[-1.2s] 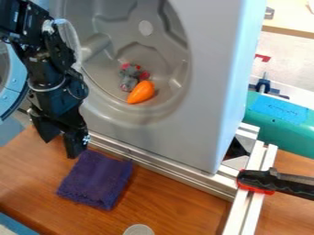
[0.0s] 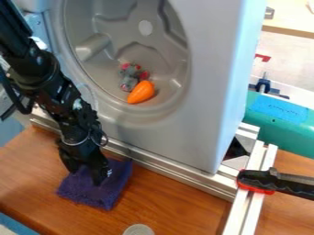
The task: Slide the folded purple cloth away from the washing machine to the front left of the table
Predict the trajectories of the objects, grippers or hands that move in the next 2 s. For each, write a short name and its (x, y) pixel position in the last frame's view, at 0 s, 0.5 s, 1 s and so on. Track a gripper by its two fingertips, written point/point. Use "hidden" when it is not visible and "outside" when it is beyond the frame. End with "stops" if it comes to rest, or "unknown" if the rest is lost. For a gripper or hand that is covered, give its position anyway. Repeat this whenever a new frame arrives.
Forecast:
folded purple cloth: (96, 180) (84, 192) (72, 204) (63, 214) (58, 219)
black robot gripper: (73, 171)/(97, 184) (62, 183)/(86, 198) (51, 195)/(74, 212) (45, 202)/(68, 219) (44, 190)/(68, 207)

